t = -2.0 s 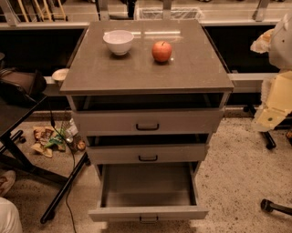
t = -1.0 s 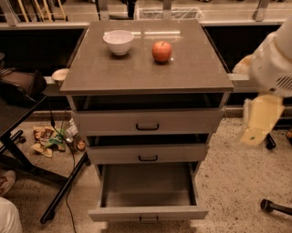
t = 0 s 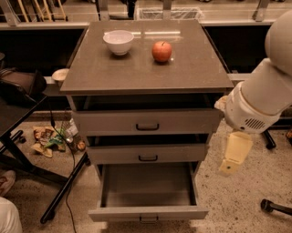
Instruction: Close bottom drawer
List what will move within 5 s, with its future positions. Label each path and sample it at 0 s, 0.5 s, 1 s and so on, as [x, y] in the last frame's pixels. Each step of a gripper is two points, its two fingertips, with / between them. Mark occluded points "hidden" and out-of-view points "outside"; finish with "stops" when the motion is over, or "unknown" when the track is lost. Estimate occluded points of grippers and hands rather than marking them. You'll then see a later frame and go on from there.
robot gripper: [215, 106]/[222, 175] [203, 125]/[207, 189] [192, 143]/[191, 203] [189, 151]/[188, 207] [182, 160]/[182, 212] [175, 173]/[175, 222] [167, 185]/[168, 231] [166, 187]/[169, 231] [164, 198]/[169, 231] [164, 218]/[167, 231] [164, 226]/[166, 229]

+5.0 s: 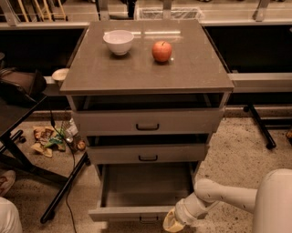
grey drawer with black handle: [148, 191] [148, 191] [148, 191] [148, 191] [148, 191] [148, 191] [148, 191] [148, 189] [148, 187] [148, 182] [148, 180]
robot gripper: [164, 226]/[166, 229] [162, 228]/[164, 231] [162, 230]/[163, 231] [163, 229]/[165, 231] [165, 226]/[167, 229] [165, 226]/[167, 229] [165, 226]/[167, 229] [164, 218]/[171, 231] [164, 211]/[176, 231] [165, 206]/[172, 225] [167, 204]/[169, 210]

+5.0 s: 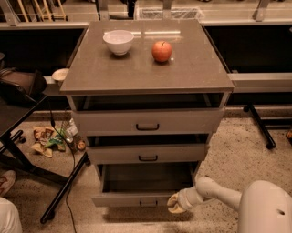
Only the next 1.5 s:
grey drawer with black handle: [148, 180] [148, 177] [148, 173] [147, 170]
robot gripper: [167, 204]/[169, 210] [168, 201]/[170, 204] [168, 194]/[170, 203] [168, 187]/[172, 205]

